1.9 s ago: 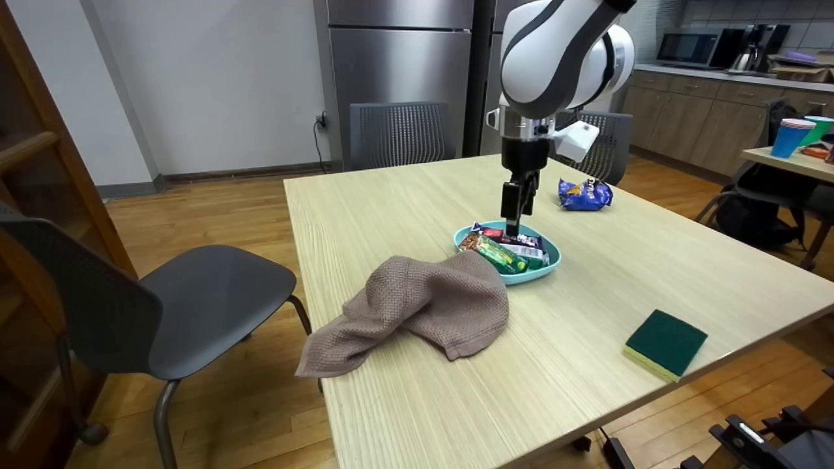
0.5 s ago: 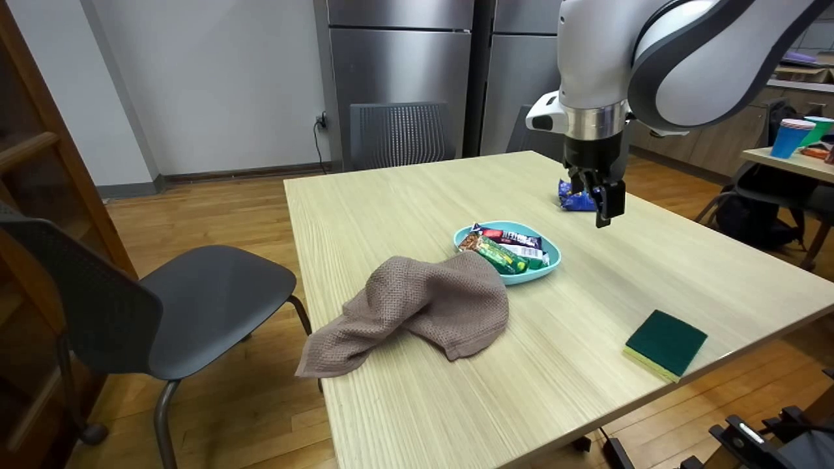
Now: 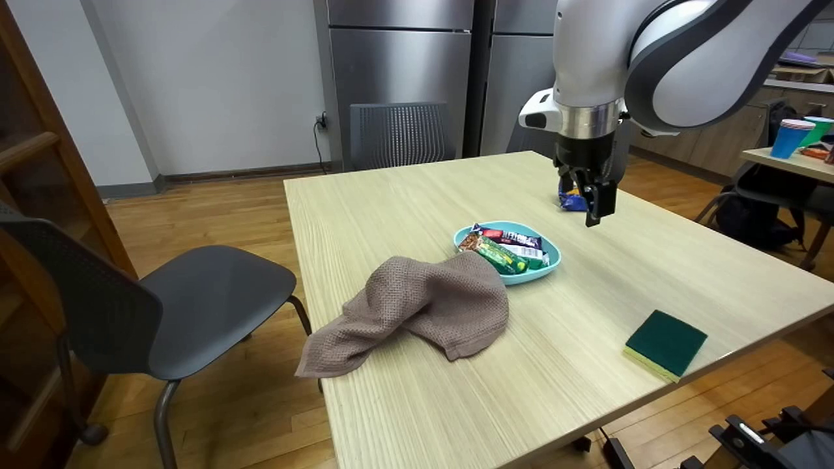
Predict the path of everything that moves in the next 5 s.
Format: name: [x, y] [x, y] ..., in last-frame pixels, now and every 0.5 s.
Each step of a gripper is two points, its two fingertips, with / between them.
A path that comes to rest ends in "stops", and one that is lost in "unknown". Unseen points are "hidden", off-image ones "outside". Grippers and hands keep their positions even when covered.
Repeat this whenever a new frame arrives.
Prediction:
brown waffle-weave towel: [414, 310] [414, 310] [414, 310] [414, 310] [414, 310] [414, 310] [413, 310] [412, 310] [409, 309] [413, 300] [421, 291]
gripper: [565, 192]/[592, 222] [501, 196]/[535, 226] [450, 225]/[488, 251] [432, 238]/[474, 263] [444, 242]/[484, 267] [453, 252]/[493, 276] [458, 260]/[487, 277] [469, 270]/[473, 272] [464, 263]/[465, 264] [477, 238]/[478, 239] [496, 212]/[498, 213]

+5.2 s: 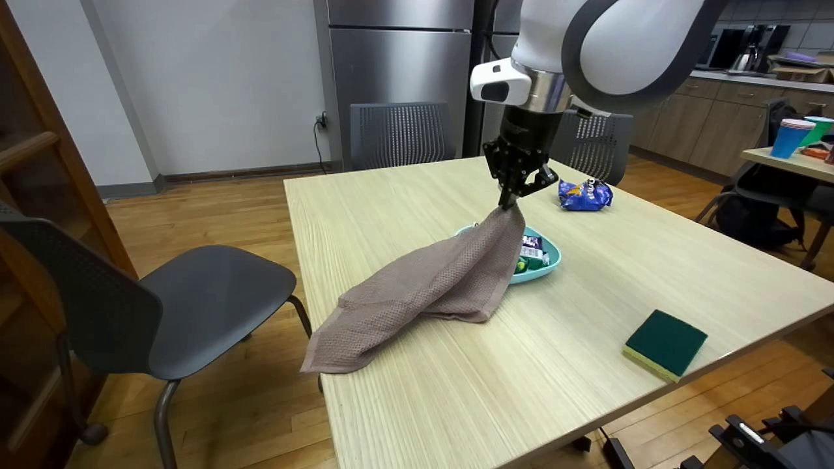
brown waffle-weave towel: [425, 288] [452, 283] [471, 275] [487, 266] [506, 257] [526, 247] [538, 244] [525, 266] stops
gripper: [504, 205]/[505, 206] [530, 200]/[532, 201] [545, 189]/[546, 190] [551, 178]/[553, 178] [575, 168]/[576, 168] [595, 161]/[596, 161] [595, 161]/[596, 162] [577, 163]/[593, 174] [557, 151]/[583, 169] [537, 141]/[557, 167] [547, 150]/[559, 181]

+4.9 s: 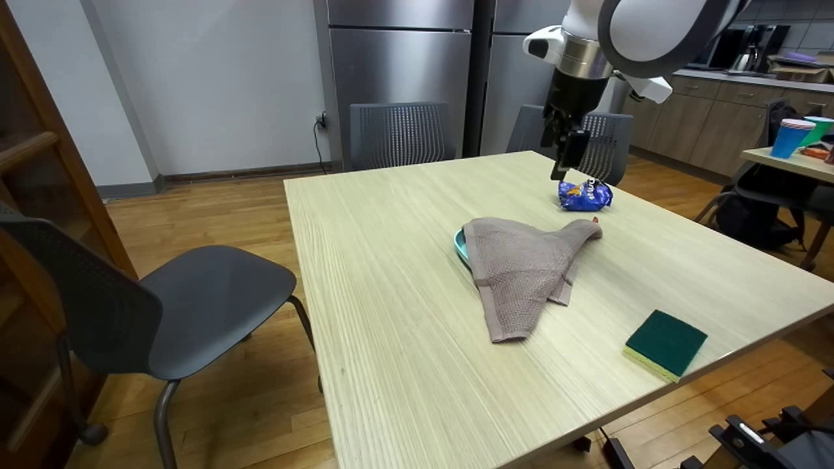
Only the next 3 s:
gripper: [543, 147]/[557, 177] [559, 166]/[567, 199] [557, 191]/[560, 224] [560, 203]/[556, 234] stops

